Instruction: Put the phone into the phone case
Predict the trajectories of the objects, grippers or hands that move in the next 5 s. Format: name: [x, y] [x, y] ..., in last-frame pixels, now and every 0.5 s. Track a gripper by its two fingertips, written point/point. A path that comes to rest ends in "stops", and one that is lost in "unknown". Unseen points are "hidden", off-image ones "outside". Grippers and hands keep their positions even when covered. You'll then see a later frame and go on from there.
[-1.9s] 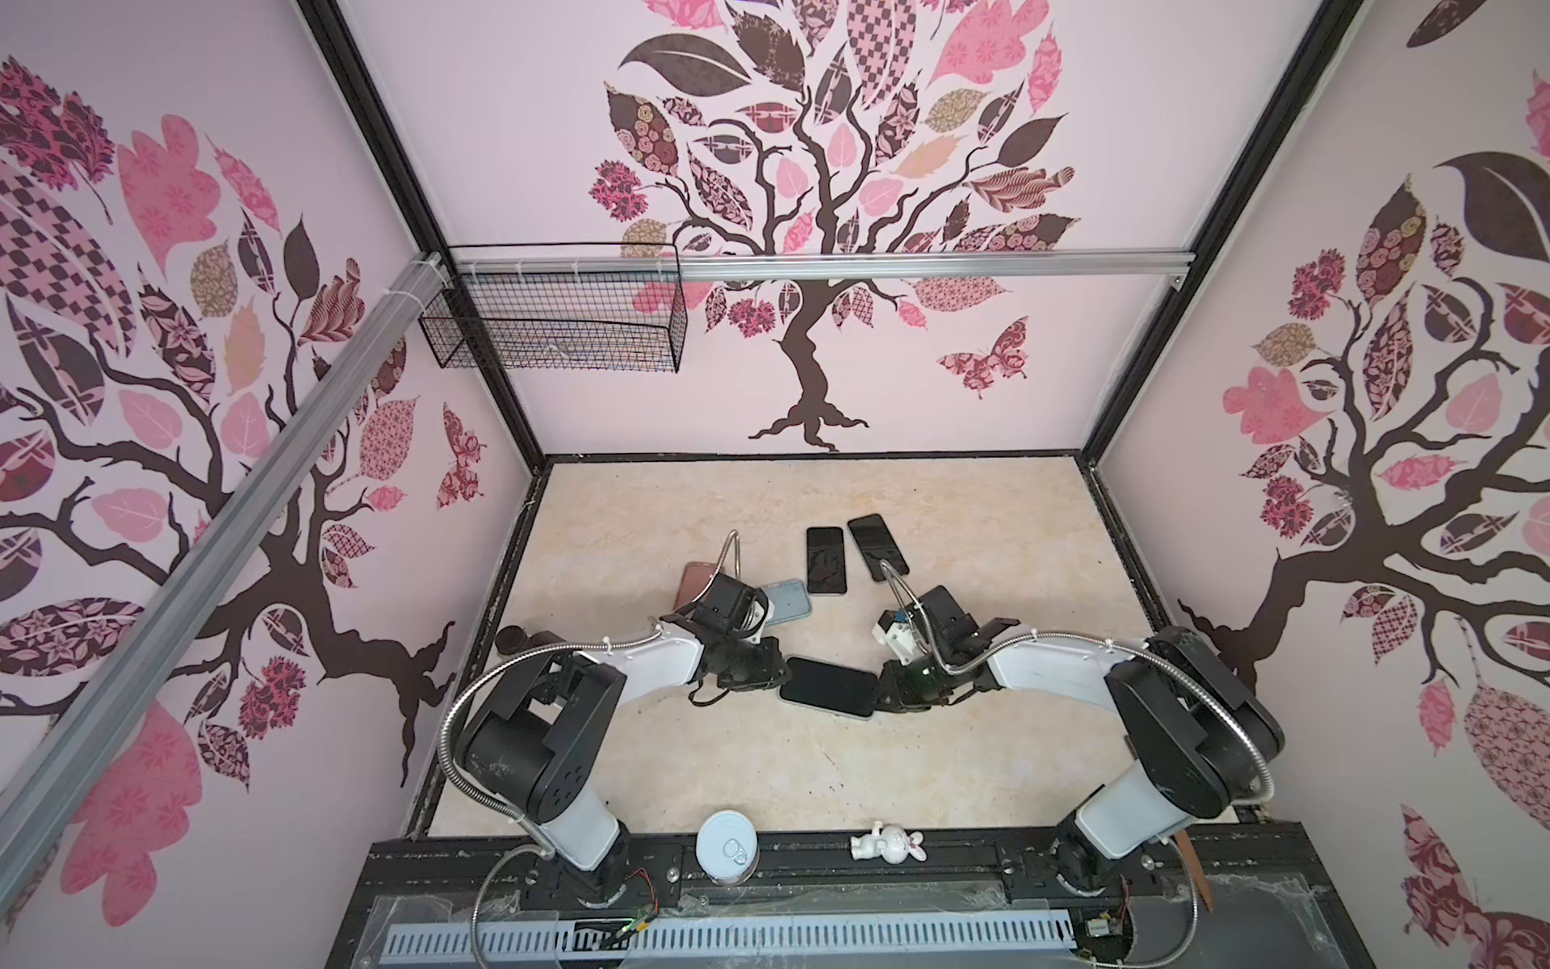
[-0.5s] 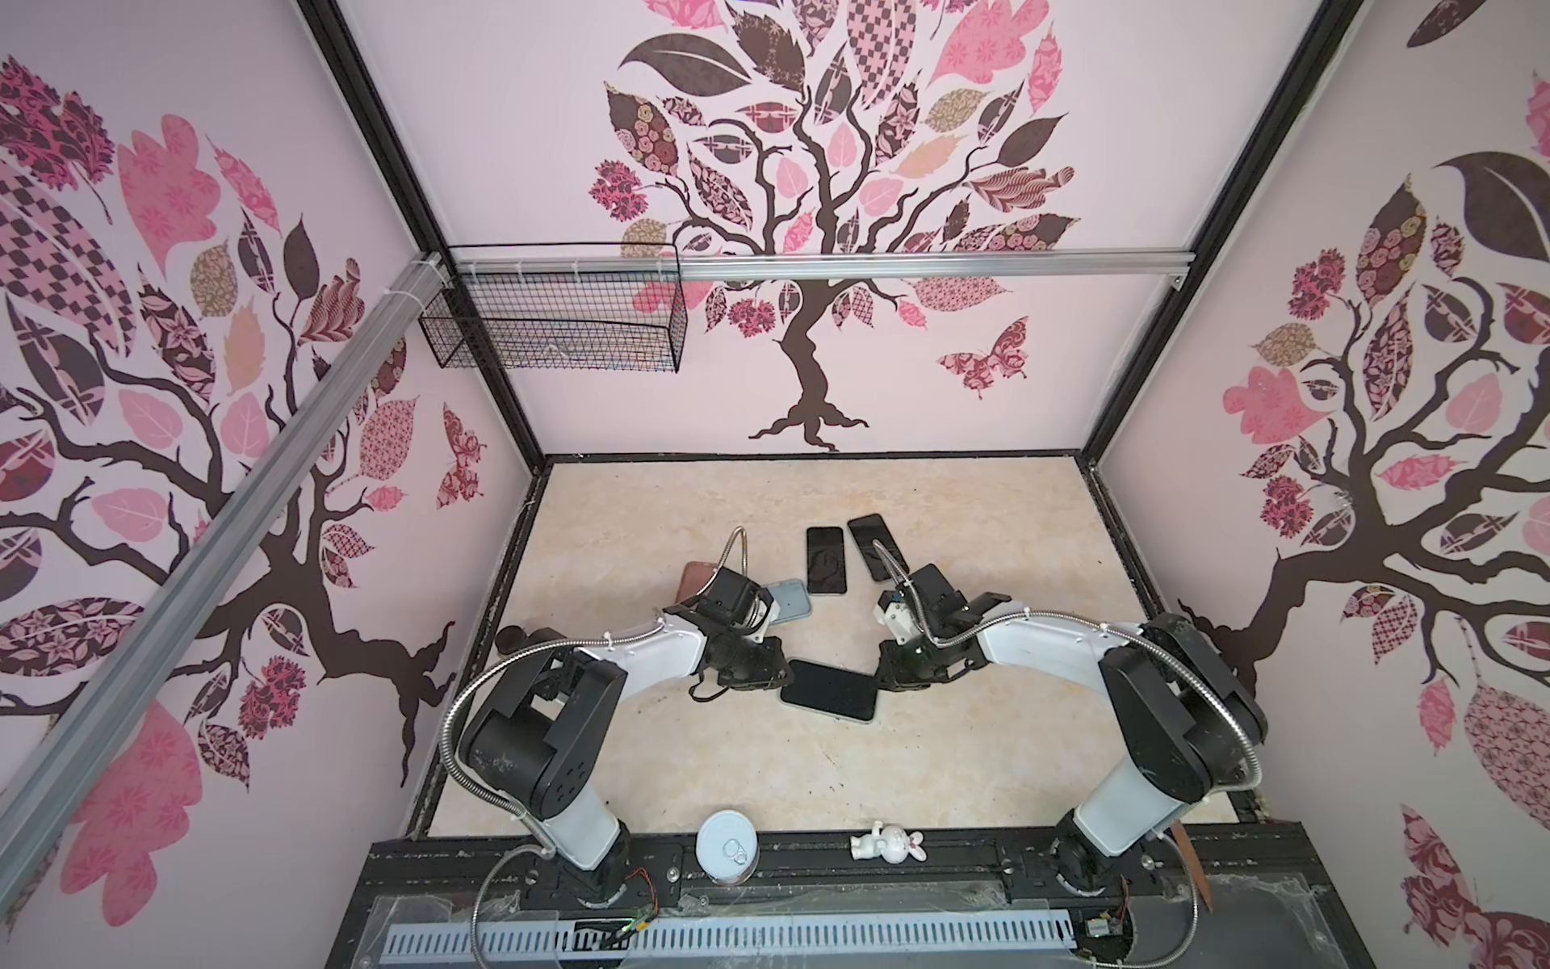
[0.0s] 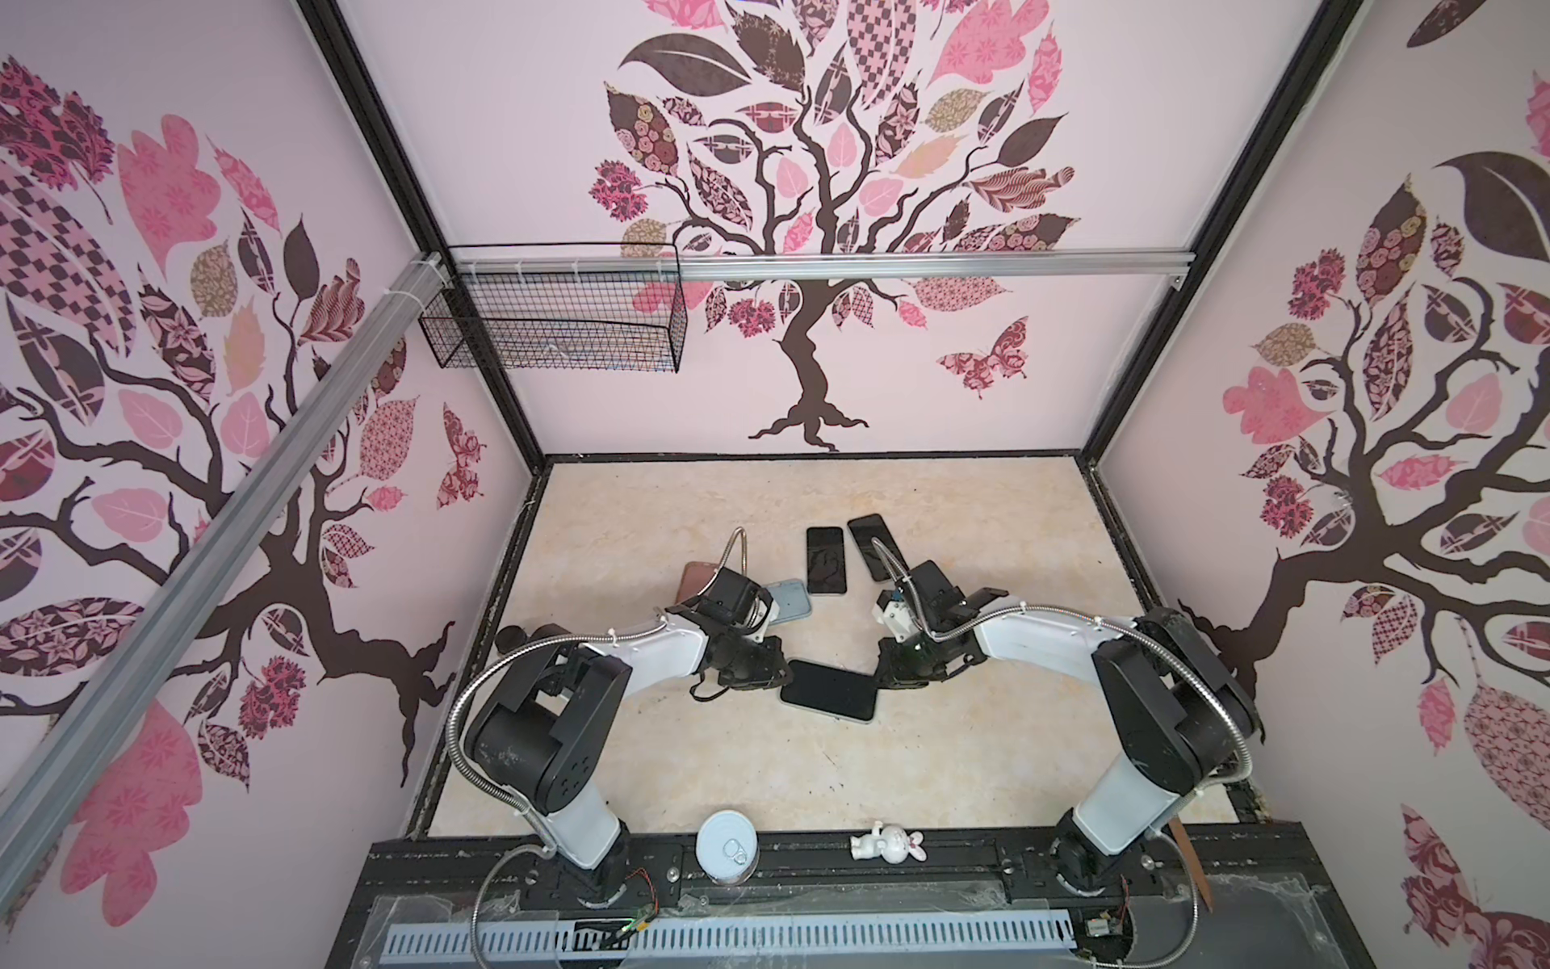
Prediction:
black phone in pale case: [828, 688] [828, 688] [828, 688] [828, 688] [828, 688] [828, 688] [828, 688] [828, 688] [827, 688] [847, 663] [899, 601]
left gripper: [790, 681]/[790, 671] [790, 681]/[790, 671] [790, 678]/[790, 669] [790, 677]/[790, 668] [783, 670]/[785, 656] [760, 663]/[763, 641] [728, 668]/[727, 639] [710, 671]/[705, 637] [712, 670]/[707, 636] stops
right gripper: [879, 688]/[877, 678] [877, 686]/[874, 676] [877, 686]/[872, 676] [875, 685]/[869, 674] [868, 683]/[857, 668] [854, 689]/[844, 666] [835, 703]/[840, 672] [824, 712]/[838, 676] [825, 710]/[837, 675] [840, 680]/[859, 653] [881, 613]/[918, 601]

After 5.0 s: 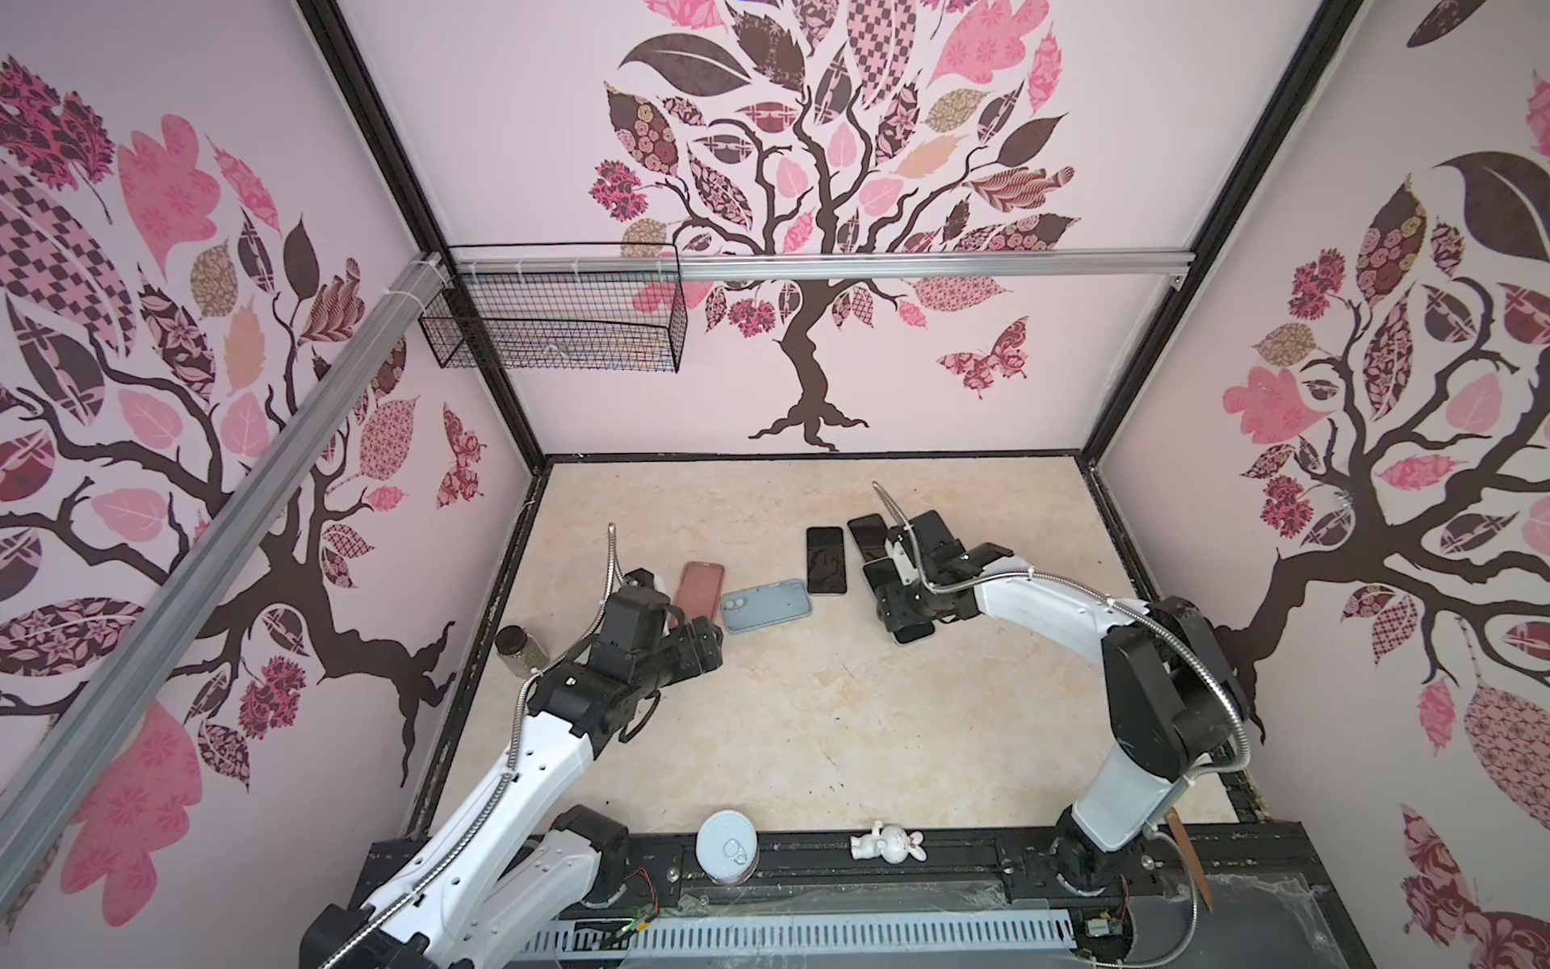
black phone in pale case: [899, 601] [966, 572] [963, 577] stops
left gripper: [719, 666]/[717, 632] [729, 664]/[727, 632] [730, 661]/[728, 629] [731, 658]/[729, 626] [734, 652]/[731, 621] [740, 644]/[735, 615] [744, 636]/[739, 610] [746, 631]/[742, 609] stops
right gripper: [881, 613]/[918, 601] [949, 584]/[988, 579] [942, 589]/[987, 585] [937, 594]/[988, 591] [929, 591]/[975, 592] [920, 583]/[953, 590] [911, 578]/[933, 590] [900, 584]/[924, 599] [889, 590]/[915, 608] stops

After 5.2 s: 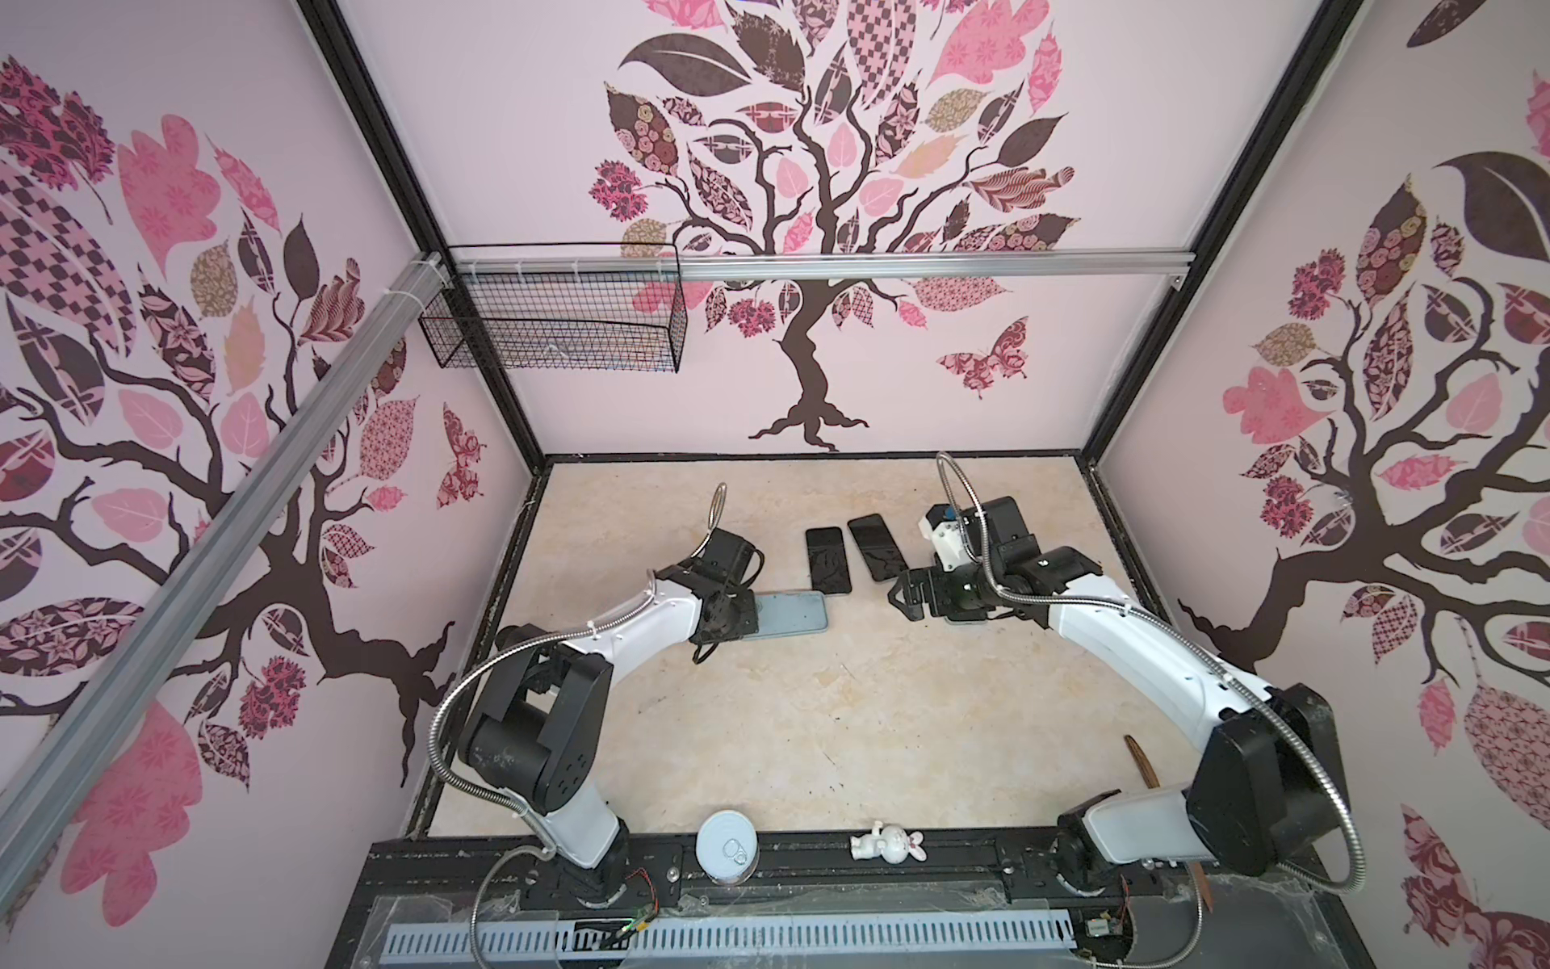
light blue phone case: [782, 613] [800, 665] [817, 699] stops
left gripper: [756, 630]/[753, 615] [773, 682]/[772, 667] [790, 718]/[790, 704] [793, 728]/[793, 713] [785, 730]/[784, 710] [759, 720]/[758, 688] [734, 710]/[731, 666] stops
right gripper: [889, 596]/[913, 618] [891, 603]/[913, 625] [894, 610]/[915, 632] [894, 611]/[915, 633] [891, 608]/[915, 627] [875, 583]/[910, 591] [860, 557]/[906, 555] [858, 556]/[902, 550] [860, 555]/[899, 548] [860, 555]/[899, 547] [871, 574]/[908, 565]

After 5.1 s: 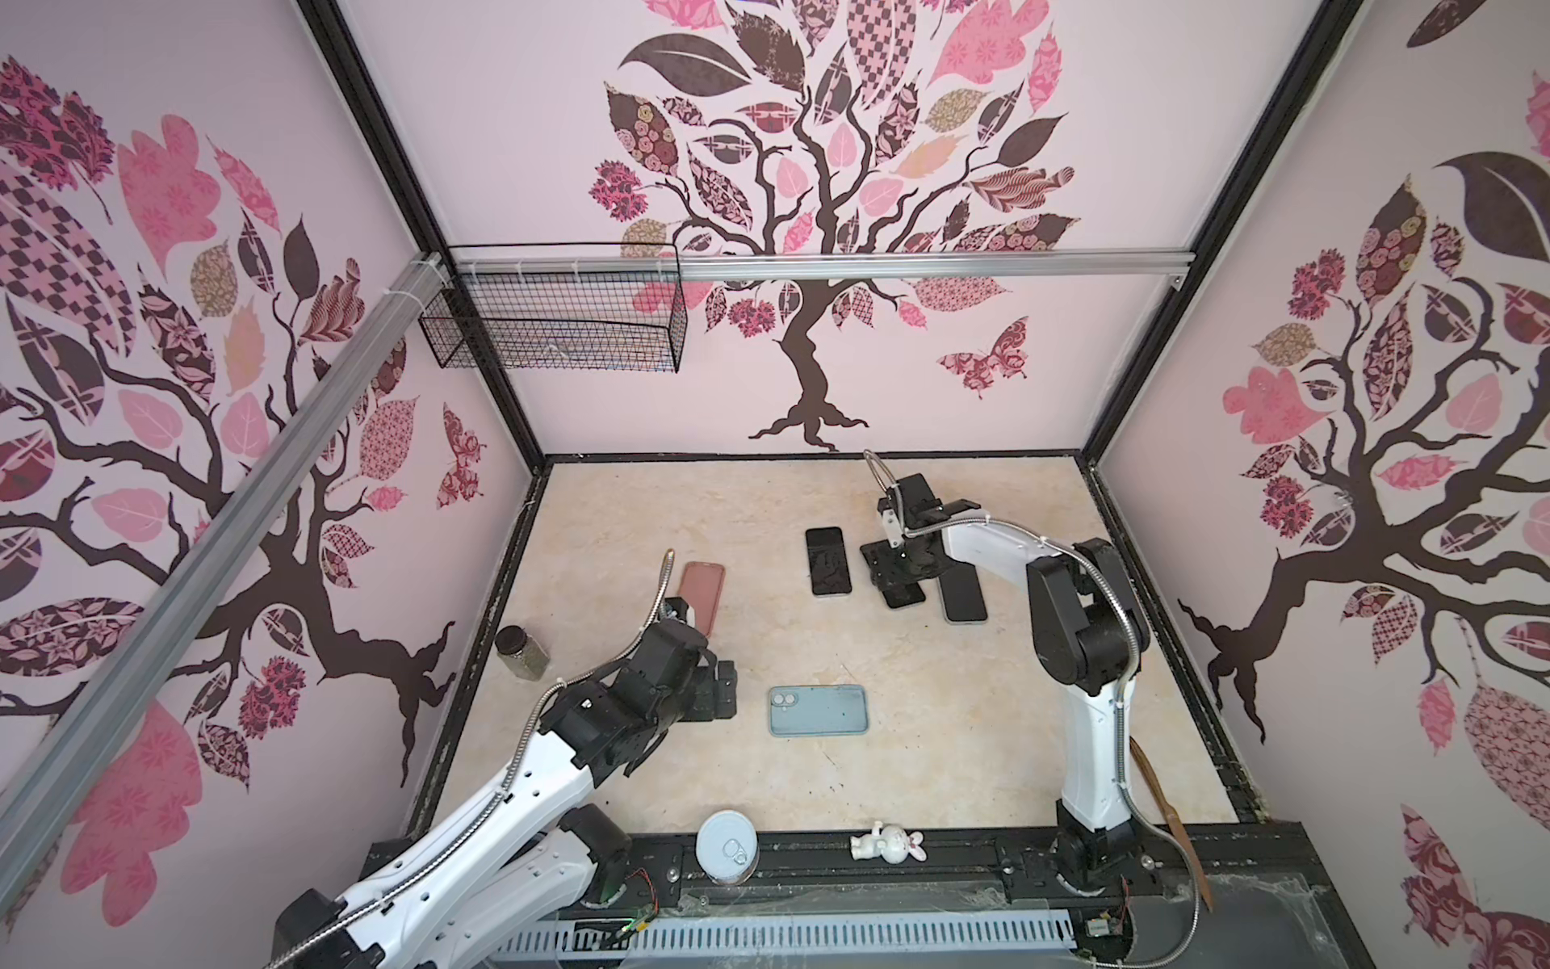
black phone: [891, 574] [891, 588] [871, 604] [843, 625] [835, 633] [833, 637] [831, 637] [814, 620] [780, 603] [780, 579] [787, 572]
left gripper: [736, 715]/[734, 671] [753, 694]/[753, 653] [768, 651]/[785, 628] [785, 627]/[802, 610] [789, 627]/[804, 610] [793, 624]/[803, 610] [794, 620]/[799, 610] [768, 601]/[773, 591] [739, 598]/[744, 586] [739, 581]/[744, 569] [741, 577]/[746, 564]
right gripper: [874, 579]/[911, 569] [874, 595]/[911, 586] [856, 612]/[890, 602] [831, 642]/[865, 625] [827, 650]/[859, 631] [822, 655]/[854, 635] [819, 659]/[852, 635] [826, 649]/[855, 630] [843, 623]/[855, 637] [836, 608]/[843, 623] [831, 591]/[838, 608]

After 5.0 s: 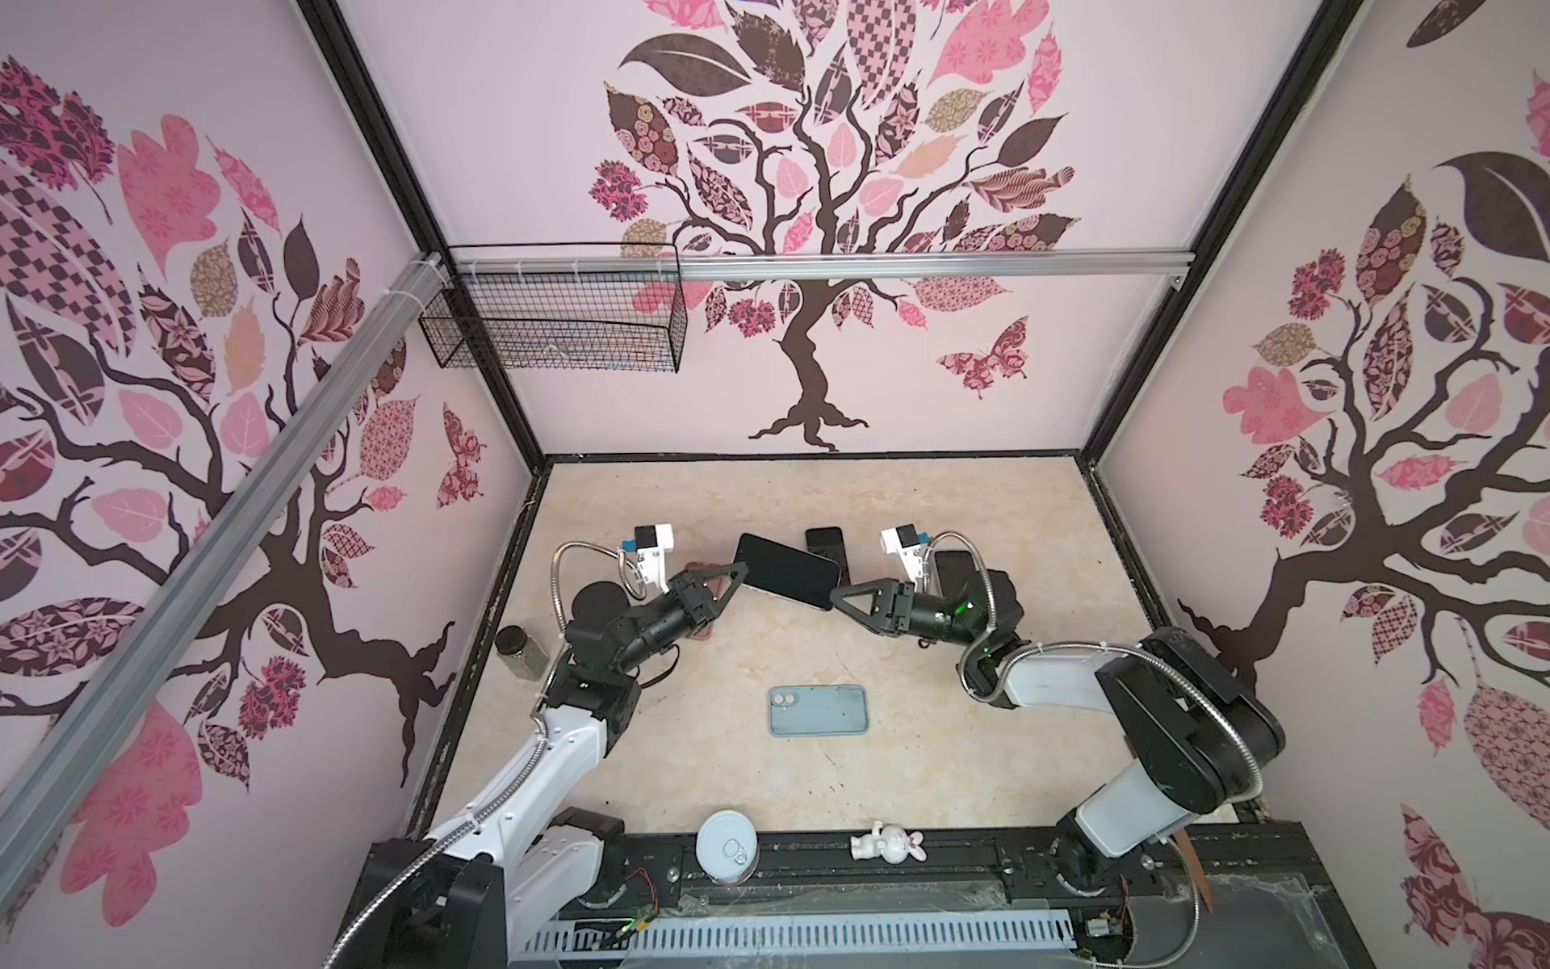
black phone: [787, 572] [790, 569] [790, 567] [791, 565] [809, 566] [839, 621] [848, 683] [843, 695] [831, 698] [826, 701] [816, 703]
left gripper: [741, 577]/[746, 564] [744, 577]/[746, 564] [741, 579]/[746, 560] [743, 589]/[752, 571] [744, 614]/[753, 599] [744, 660]/[759, 643] [751, 703]/[763, 686] [753, 712]/[765, 698] [753, 722]/[763, 707] [763, 722]/[771, 708] [765, 724]/[773, 710]
right gripper: [831, 591]/[838, 608] [826, 579]/[833, 594] [824, 575]/[831, 587] [829, 572]/[836, 584] [846, 570]/[853, 582] [875, 615]/[878, 629] [884, 664]/[891, 678] [879, 676]/[886, 690] [867, 678]/[874, 693] [863, 684]/[870, 696] [855, 686]/[862, 700]

